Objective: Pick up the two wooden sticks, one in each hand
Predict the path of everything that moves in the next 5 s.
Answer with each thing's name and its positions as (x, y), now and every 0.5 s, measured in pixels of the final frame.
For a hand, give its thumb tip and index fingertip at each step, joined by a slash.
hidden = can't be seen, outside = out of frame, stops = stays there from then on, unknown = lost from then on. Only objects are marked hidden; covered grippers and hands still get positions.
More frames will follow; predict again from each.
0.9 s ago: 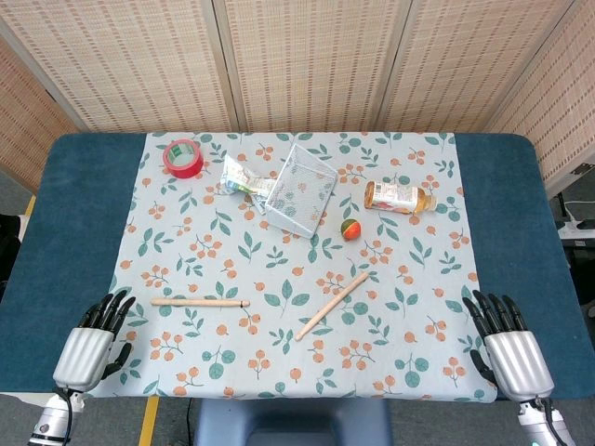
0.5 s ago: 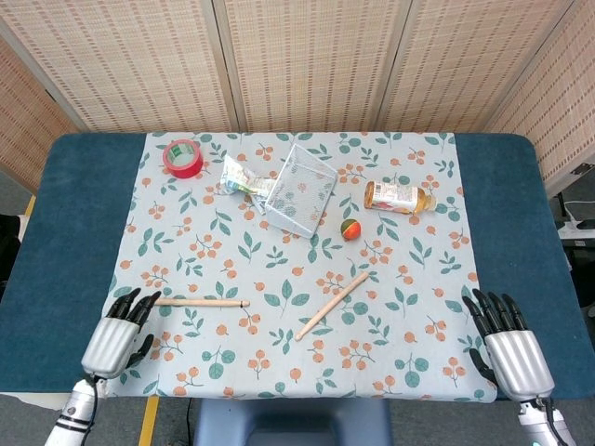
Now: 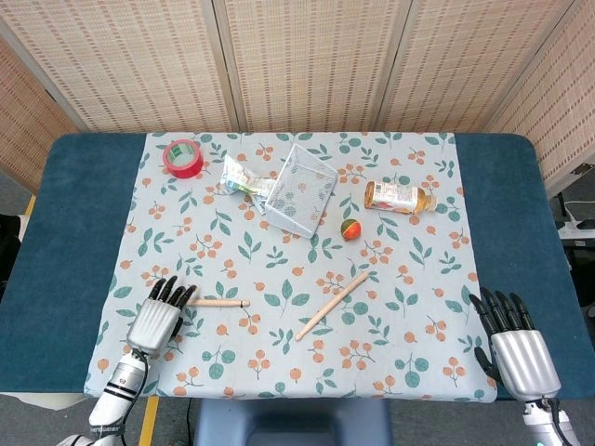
wooden drumstick: (200, 302) (200, 302) (199, 304) (199, 301) (186, 294) (167, 291) (164, 291) (165, 291) (166, 290) (171, 288) (178, 284)
wooden drumstick: (332, 305) (332, 305) (332, 305) (332, 305) (332, 305) (332, 305) (332, 306) (334, 311) (333, 307) (315, 303) (287, 301)
left robot hand: (181, 319)/(194, 286) (184, 314)/(192, 295) (182, 310)/(187, 294) (181, 309)/(185, 293) (167, 304)/(168, 289) (149, 302)/(149, 287) (146, 302)/(146, 286) (146, 302)/(147, 286) (148, 301)/(148, 286) (155, 299)/(156, 284) (165, 296)/(166, 282)
right robot hand: (477, 348)/(470, 295) (479, 349)/(472, 296) (477, 351)/(469, 298) (475, 352)/(465, 299) (446, 341)/(431, 293) (371, 308)/(358, 283) (346, 300)/(339, 284) (342, 302)/(336, 287) (344, 303)/(338, 286) (330, 303)/(325, 285) (308, 303)/(304, 284)

